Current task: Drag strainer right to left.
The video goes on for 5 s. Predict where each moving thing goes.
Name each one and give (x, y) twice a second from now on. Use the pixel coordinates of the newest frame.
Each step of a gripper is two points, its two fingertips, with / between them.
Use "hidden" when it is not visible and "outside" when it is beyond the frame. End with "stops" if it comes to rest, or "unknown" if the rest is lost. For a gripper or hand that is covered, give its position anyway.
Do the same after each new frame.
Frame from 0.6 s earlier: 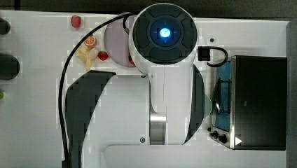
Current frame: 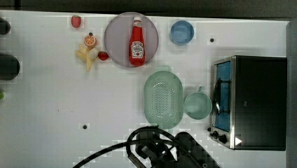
green oval strainer: (163, 100) (163, 100) (163, 100) (163, 100) (160, 101) (148, 102) (127, 101) (110, 103) (98, 106) (87, 107) (77, 106)
robot gripper: outside outside (148, 97)/(162, 97) (147, 98)/(156, 98) (143, 99)/(150, 99) (132, 100)/(139, 100) (111, 99)/(117, 99) (93, 100)/(100, 100) (81, 101)/(88, 101) (71, 101)/(77, 101) (61, 101)/(67, 101)

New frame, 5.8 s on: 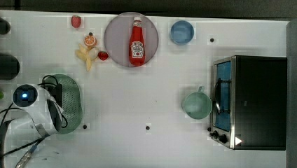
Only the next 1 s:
robot gripper: (46, 101)/(52, 101) (38, 95)/(49, 96) (93, 85)/(116, 85)

